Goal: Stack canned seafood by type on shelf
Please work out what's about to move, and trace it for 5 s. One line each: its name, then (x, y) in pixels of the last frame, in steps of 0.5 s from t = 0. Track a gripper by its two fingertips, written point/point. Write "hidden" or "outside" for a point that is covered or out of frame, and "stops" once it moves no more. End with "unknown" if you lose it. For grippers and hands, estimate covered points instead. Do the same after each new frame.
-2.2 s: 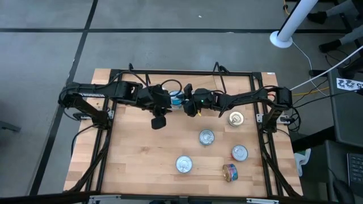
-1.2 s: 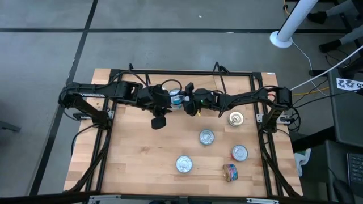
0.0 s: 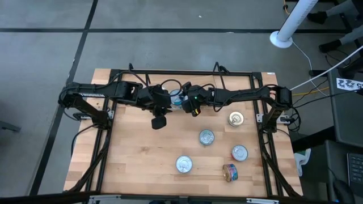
robot's left gripper: (171, 108)/(172, 112) (171, 108)/(172, 112) (171, 108)/(172, 112) (180, 115)/(180, 118) (197, 129)/(195, 134) (201, 138)/(199, 141) (201, 139)/(199, 141) (201, 139)/(201, 139) (202, 139)/(202, 139) (202, 139)/(202, 139) (205, 137)/(205, 137)
robot's right gripper: (182, 103)/(179, 95) (184, 104)/(181, 96) (188, 101)/(185, 92) (208, 108)/(206, 99) (222, 125)/(221, 116) (216, 138)/(215, 129) (212, 139)/(211, 129) (213, 139)/(212, 130) (215, 140)/(214, 131) (214, 140)/(212, 131) (210, 141)/(209, 133)

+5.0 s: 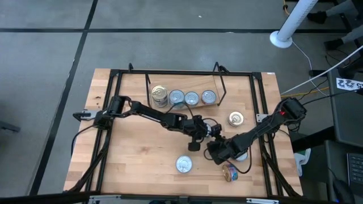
blue-labeled seafood can: (205, 130) (207, 130) (208, 131) (208, 133) (205, 132) (195, 122) (183, 101) (180, 96) stops
robot's left gripper: (205, 137)/(205, 137) (207, 134)/(207, 134) (209, 136)/(209, 136) (209, 137)/(209, 137) (204, 130)/(204, 134) (186, 113)/(186, 115) (179, 107)/(179, 108) stops
robot's right gripper: (210, 141)/(209, 133) (210, 141)/(208, 133) (210, 138)/(209, 130) (210, 137)/(210, 133) (209, 138)/(209, 134) (200, 126)/(199, 122) (184, 105)/(183, 100) (183, 97)/(182, 93) (182, 97)/(181, 93) stops

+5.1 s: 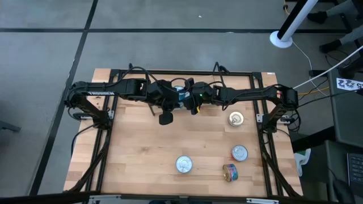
pale green-labeled seafood can: (184, 164) (184, 164) (184, 164) (184, 164) (184, 164) (184, 164) (187, 158) hidden hidden hidden (196, 125)
robot's left gripper: (180, 106)/(180, 107) (180, 106)/(180, 107) (179, 114)/(179, 115) (178, 132)/(177, 134) (180, 154)/(177, 160) (178, 164)/(174, 168) (181, 158)/(178, 161) (184, 147)/(184, 147) (187, 136)/(187, 136) (191, 134)/(191, 134) (195, 131)/(195, 131)
robot's right gripper: (181, 99)/(179, 91) (179, 103)/(176, 94) (184, 110)/(181, 100) (200, 138)/(195, 129) (204, 146)/(199, 136) (204, 145)/(199, 136) (204, 145)/(199, 136) (206, 145)/(201, 135) (211, 140)/(206, 131) (210, 133)/(207, 124) (205, 134)/(204, 125)

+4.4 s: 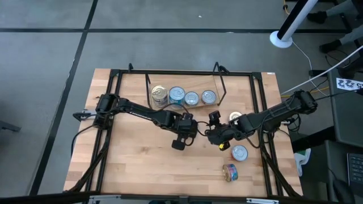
pale green-labeled seafood can: hidden hidden (195, 125) (195, 125) (195, 125) (195, 125) (193, 117) (193, 104) (193, 98) stops
robot's left gripper: (190, 134)/(190, 134) (193, 131)/(193, 131) (196, 128)/(196, 128) (197, 129)/(197, 129) (197, 130)/(197, 130) (195, 126)/(195, 130) (185, 118)/(184, 123) (182, 116)/(182, 121) stops
robot's right gripper: (210, 135)/(207, 126) (205, 134)/(204, 125) (204, 133)/(202, 125) (202, 129)/(201, 122) (201, 129)/(201, 125) (200, 129)/(199, 125) (198, 120)/(197, 116) (198, 106)/(198, 102) (197, 101)/(196, 96) (196, 100)/(196, 95) (197, 103)/(195, 94)

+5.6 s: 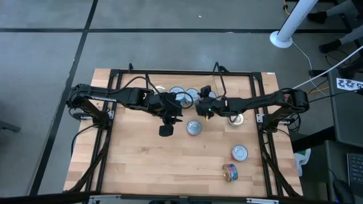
robot's left gripper: (182, 117)/(182, 121) (191, 123)/(191, 127) (194, 134)/(193, 138) (193, 134)/(192, 137) (194, 132)/(193, 136) (195, 130)/(194, 134) (195, 130)/(194, 133) (193, 130)/(192, 132) (193, 130)/(193, 130) (196, 130)/(196, 130) (198, 129)/(198, 129)
robot's right gripper: (199, 102)/(197, 93) (204, 120)/(202, 112) (209, 143)/(206, 134) (209, 143)/(206, 134) (209, 143)/(206, 134) (209, 143)/(206, 134) (209, 143)/(206, 134) (209, 143)/(206, 134) (211, 136)/(209, 127) (208, 133)/(206, 125) (205, 133)/(203, 124)

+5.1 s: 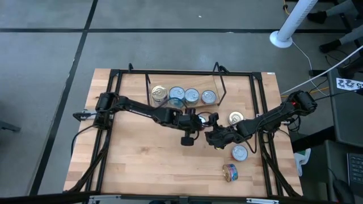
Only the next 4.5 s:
red-labeled seafood can: (199, 123) (200, 124) (201, 125) (202, 119) (208, 105) (209, 96) (209, 94) stops
robot's left gripper: (198, 128)/(198, 128) (199, 128)/(199, 128) (199, 129)/(199, 129) (193, 124)/(193, 130) (190, 121)/(190, 126) stops
robot's right gripper: (205, 132)/(203, 124) (204, 129)/(203, 121) (203, 128)/(202, 124) (205, 123)/(204, 119) (210, 108)/(210, 104) (213, 100)/(212, 96) (212, 96)/(212, 92) (213, 94)/(212, 89) (212, 94)/(212, 89) (210, 98)/(210, 91)

